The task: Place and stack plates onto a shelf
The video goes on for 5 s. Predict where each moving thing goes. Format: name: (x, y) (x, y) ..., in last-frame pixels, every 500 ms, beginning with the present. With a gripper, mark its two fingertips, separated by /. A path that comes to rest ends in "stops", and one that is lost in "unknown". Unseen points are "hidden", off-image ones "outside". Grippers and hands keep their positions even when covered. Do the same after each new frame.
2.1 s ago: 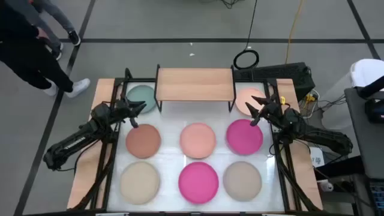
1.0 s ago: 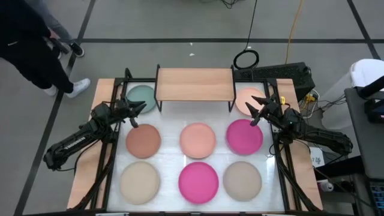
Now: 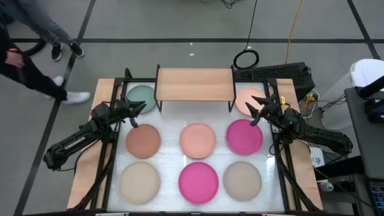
robot's right gripper: (246, 103)/(251, 97) (246, 103)/(251, 97) (246, 103)/(251, 97) (246, 103)/(251, 97) (246, 103)/(251, 97) (246, 103)/(251, 97) (251, 98)/(256, 92) (261, 92)/(266, 85) (240, 94)/(245, 87) (233, 97)/(238, 89) (231, 103)/(234, 95)

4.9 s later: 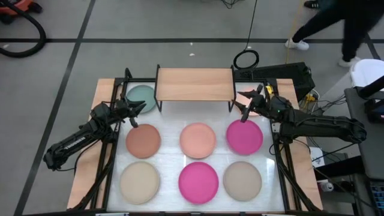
magenta plate: (244, 137) (244, 137) (244, 137) (244, 137) (243, 136) (240, 135) (236, 133) (227, 108) (217, 84) (212, 84) (213, 82)
robot's right gripper: (232, 100)/(236, 92) (232, 116)/(234, 108) (237, 142)/(236, 134) (236, 153)/(235, 145) (235, 153)/(236, 145) (237, 148)/(237, 148) (236, 148)/(236, 148) (225, 141)/(225, 141) (216, 102)/(216, 102) (213, 99)/(213, 99) (213, 98)/(213, 97)

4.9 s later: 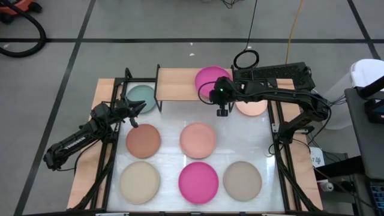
robot's left gripper: (146, 102)/(147, 104) (146, 102)/(147, 104) (146, 102)/(147, 104) (146, 102)/(146, 104) (143, 101)/(143, 104) (162, 109)/(162, 113) (173, 144)/(172, 147) (184, 148)/(183, 151) (185, 148)/(183, 152) (188, 147)/(185, 152) (186, 149)/(186, 150)
robot's right gripper: (213, 98)/(213, 97) (212, 102)/(212, 97) (215, 114)/(215, 108) (222, 139)/(220, 132) (226, 137)/(224, 129) (231, 134)/(229, 127) (231, 135)/(229, 128) stops

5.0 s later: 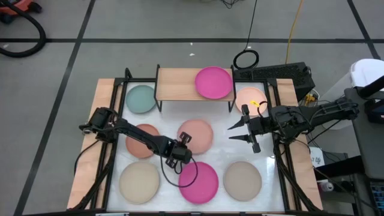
light pink plate: (195, 136) (201, 108) (207, 80) (212, 76) stops
magenta plate: (199, 182) (199, 182) (199, 182) (199, 182) (199, 182) (199, 182) (199, 182) (199, 182) (199, 182) (200, 179) (202, 169)
robot's left gripper: (186, 149)/(186, 150) (188, 134)/(188, 134) (199, 96)/(199, 96) (205, 89)/(205, 90) (205, 88)/(204, 91) (202, 77)/(203, 87) (184, 96)/(184, 103) (166, 110)/(167, 117) (168, 116)/(168, 122) stops
robot's right gripper: (229, 137)/(227, 129) (229, 135)/(228, 127) (240, 127)/(239, 118) (240, 128)/(238, 120) (240, 128)/(238, 120) (238, 130)/(237, 122) (231, 135)/(230, 127) (215, 145)/(214, 139) (211, 161)/(211, 156) (209, 167)/(209, 162) (208, 164)/(208, 164)

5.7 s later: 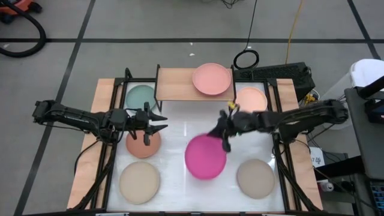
magenta plate: (205, 157) (202, 89) (207, 75) (209, 77) (211, 81) stops
cream plate: (140, 182) (140, 182) (140, 182) (140, 182) (140, 182) (140, 183) (139, 183) (148, 178) (182, 123) (202, 87) (205, 84)
robot's left gripper: (168, 119)/(168, 126) (168, 118)/(168, 124) (168, 118)/(168, 124) (168, 118)/(168, 125) (167, 124)/(167, 130) (154, 156)/(154, 162) (152, 161)/(151, 167) (154, 163)/(154, 163) (185, 102)/(185, 102) (202, 62)/(202, 62) (201, 56)/(202, 59)
robot's right gripper: (206, 132)/(206, 132) (216, 72)/(216, 72) (221, 63)/(221, 63) (224, 63)/(225, 62) (224, 64)/(228, 58) (229, 71)/(232, 64) (226, 77)/(228, 69) (226, 80)/(228, 72) (226, 79)/(228, 71) (244, 67)/(246, 57) (238, 72)/(241, 62)

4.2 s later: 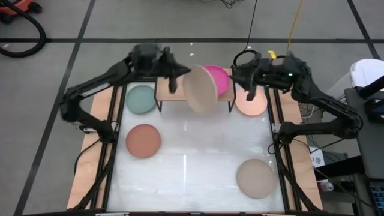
cream plate: (200, 89) (203, 86) (206, 82) (209, 79) stops
peach plate: (251, 101) (251, 101) (251, 101) (251, 101) (251, 101) (251, 101) (253, 99) (253, 99) (255, 88) (250, 65) (208, 53)
robot's left gripper: (190, 70)/(190, 70) (203, 61)/(203, 61) (198, 53)/(200, 57) (183, 45)/(184, 53) (173, 77)/(174, 86) (176, 91)/(177, 99) (176, 92)/(177, 99) (176, 92)/(177, 100) (176, 93)/(177, 100) (171, 88)/(172, 95) (151, 75)/(154, 82)
robot's right gripper: (230, 75)/(232, 66) (244, 67)/(246, 58) (236, 75)/(238, 66) (237, 91)/(240, 83) (243, 111)/(245, 104) (245, 112)/(247, 106) (245, 113)/(248, 107) (245, 112)/(248, 108) (246, 107)/(246, 107) (242, 78)/(243, 78) (203, 72)/(203, 72)

